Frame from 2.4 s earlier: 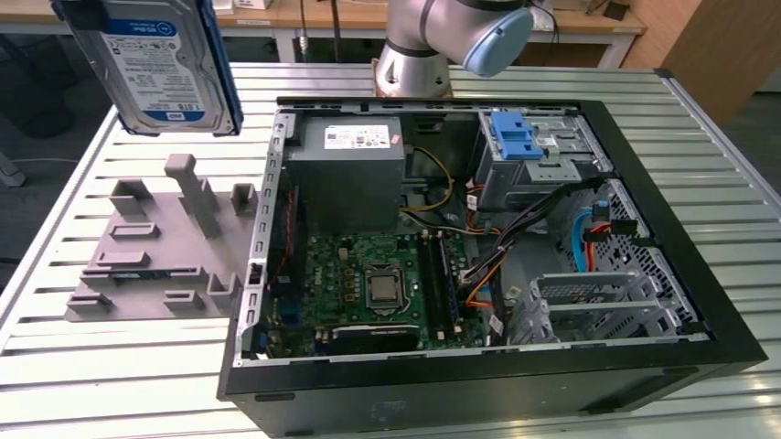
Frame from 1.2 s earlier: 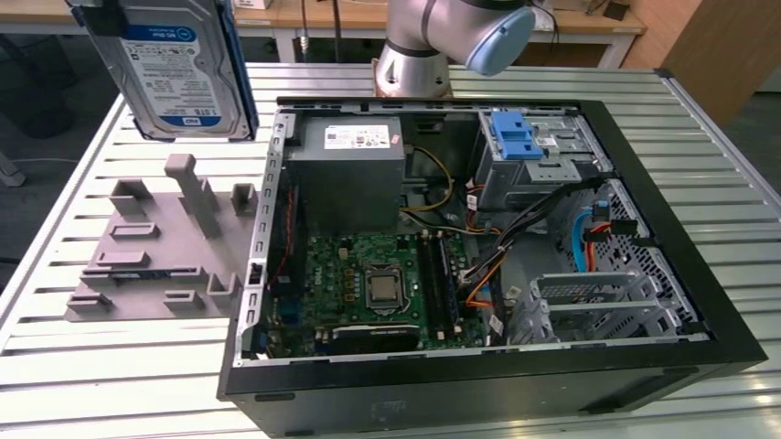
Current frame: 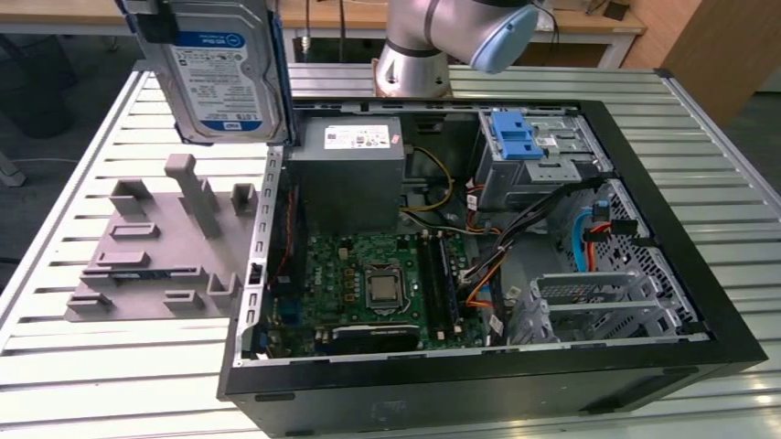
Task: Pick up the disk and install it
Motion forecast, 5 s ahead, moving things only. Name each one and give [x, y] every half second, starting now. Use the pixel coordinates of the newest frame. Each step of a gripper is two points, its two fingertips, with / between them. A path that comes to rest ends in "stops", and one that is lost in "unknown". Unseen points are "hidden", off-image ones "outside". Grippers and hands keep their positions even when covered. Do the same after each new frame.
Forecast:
hard disk in blue caddy: [216, 68] [240, 71] [265, 73] [284, 76] [294, 80] [304, 84] [318, 87] [339, 88] [367, 89] [391, 90] [411, 91]
gripper: [181, 25]/[172, 43] [205, 28]/[197, 46] [230, 31]/[223, 48] [257, 32]/[252, 49] [271, 34]/[267, 51] [276, 40]/[272, 58] [282, 46]/[278, 65] [307, 47]/[305, 66] [335, 48]/[333, 66] [362, 49]/[362, 67] [378, 50]/[379, 68]

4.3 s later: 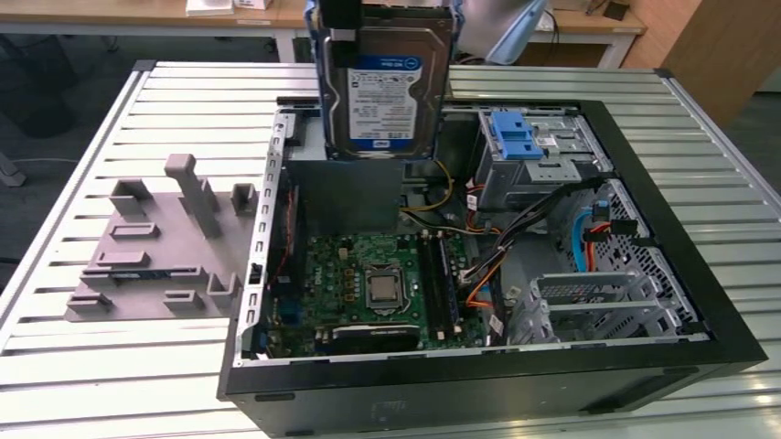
hard disk in blue caddy: [383, 89] [403, 91] [412, 95] [416, 99] [430, 102] [437, 105] [440, 106] [442, 108] [444, 109] [448, 116] [451, 128]
gripper: [351, 48]/[350, 66] [375, 49]/[375, 67] [380, 53]/[381, 71] [382, 58]/[383, 77] [394, 61]/[396, 80] [411, 62]/[414, 81] [412, 62]/[415, 81] [412, 62]/[415, 81] [412, 63]/[415, 82] [414, 71]/[416, 91] [416, 82]/[419, 103]

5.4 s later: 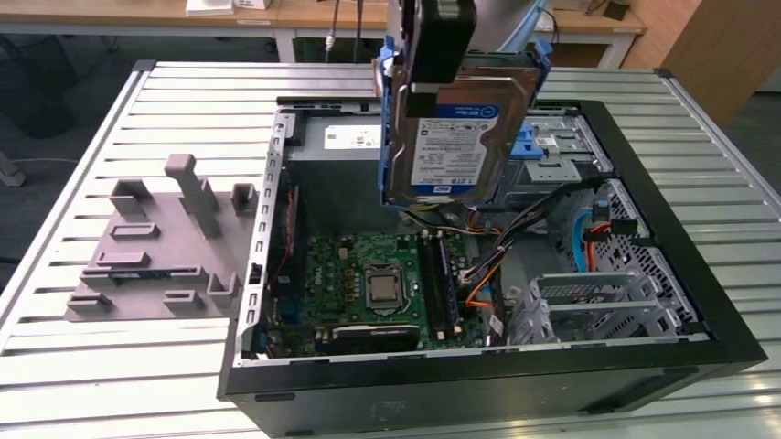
hard disk in blue caddy: [454, 137] [470, 140] [486, 143] [502, 146] [505, 155] [508, 165] [512, 174] [515, 183] [522, 186] [530, 190] [538, 202]
gripper: [419, 91]/[422, 113] [439, 94]/[443, 116] [463, 97]/[469, 119] [468, 101]/[474, 123] [470, 107]/[476, 130] [472, 114]/[478, 138] [475, 125]/[482, 150] [478, 136]/[486, 163] [483, 141]/[490, 167] [493, 144]/[501, 171] [497, 156]/[506, 184]

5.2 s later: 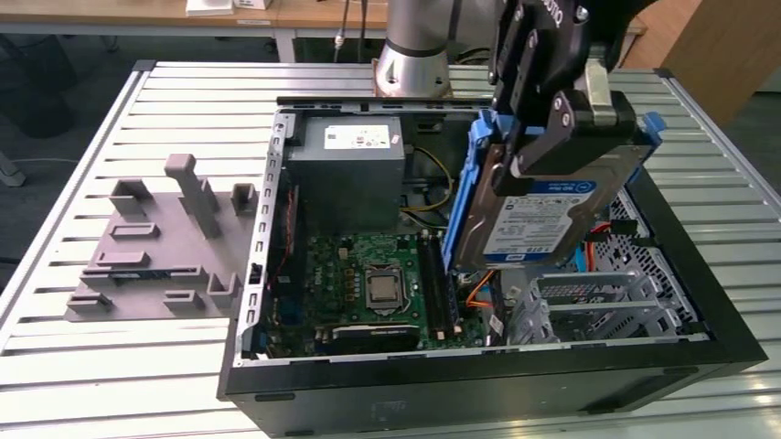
hard disk in blue caddy: [541, 206] [555, 211] [570, 216] [579, 223] [591, 227] [607, 229] [621, 230] [625, 229] [634, 230] [642, 232] [645, 233]
gripper: [502, 159]/[511, 188] [523, 163]/[533, 192] [533, 170]/[544, 199] [540, 179]/[552, 209] [556, 183]/[568, 213] [572, 184]/[586, 214] [589, 185]/[603, 215] [592, 185]/[606, 215] [600, 185]/[615, 215] [610, 188]/[625, 218] [616, 192]/[631, 221]

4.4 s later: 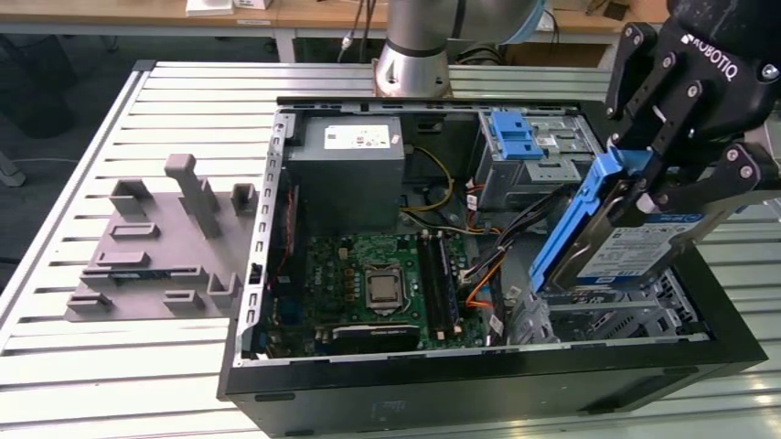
gripper: [609, 187]/[624, 217] [614, 191]/[630, 221] [619, 192]/[635, 221] [619, 193]/[635, 222] [621, 194]/[637, 223] [622, 194]/[637, 223] [621, 196]/[636, 225] [619, 198]/[635, 227] stops

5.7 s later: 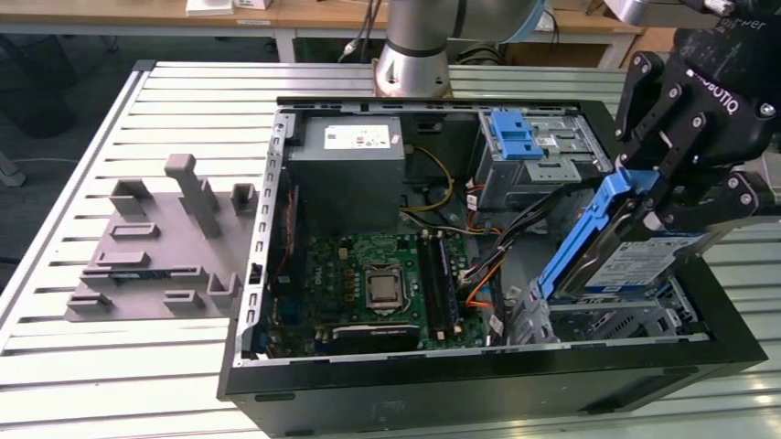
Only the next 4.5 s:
hard disk in blue caddy: [648, 244] [647, 245] [646, 245] [645, 247] [643, 249] [640, 251] [638, 253] [635, 255] stops
gripper: [617, 203]/[632, 232] [617, 204]/[632, 233] [616, 205]/[631, 234] [615, 207]/[629, 235] [612, 210]/[627, 238] [610, 213]/[624, 242] [608, 216]/[621, 245] [605, 220]/[619, 248] stops

